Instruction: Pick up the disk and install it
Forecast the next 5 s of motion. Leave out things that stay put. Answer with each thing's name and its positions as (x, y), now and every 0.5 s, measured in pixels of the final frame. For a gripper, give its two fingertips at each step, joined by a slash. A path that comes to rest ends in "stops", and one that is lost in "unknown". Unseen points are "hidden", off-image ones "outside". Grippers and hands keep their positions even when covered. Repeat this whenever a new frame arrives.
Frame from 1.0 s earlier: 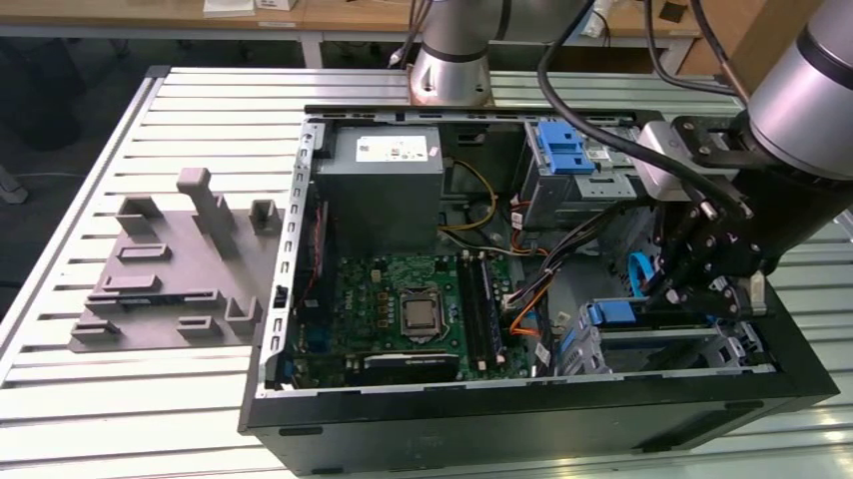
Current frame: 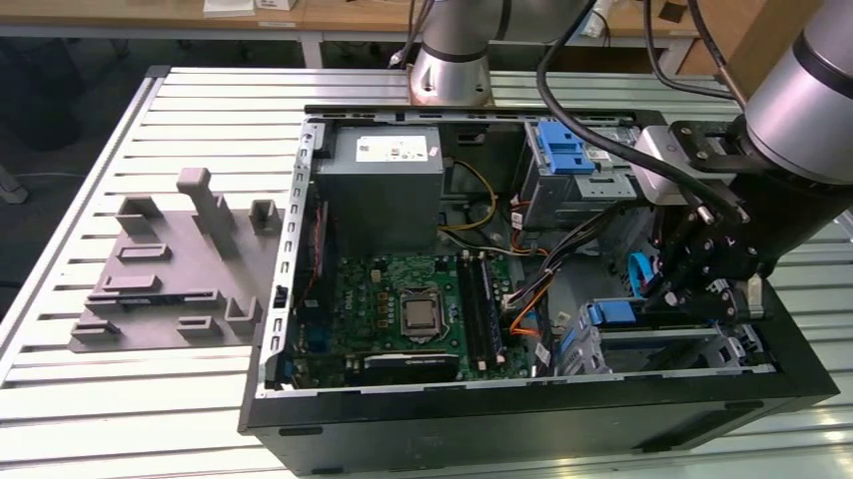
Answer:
robot gripper: (642, 290)/(640, 311) (642, 290)/(640, 311) (641, 290)/(640, 311) (640, 288)/(642, 311) (641, 285)/(645, 310) (643, 281)/(648, 309) (649, 283)/(654, 304) (655, 287)/(660, 299) (662, 289)/(667, 296) (669, 289)/(673, 296) (672, 291)/(676, 298)

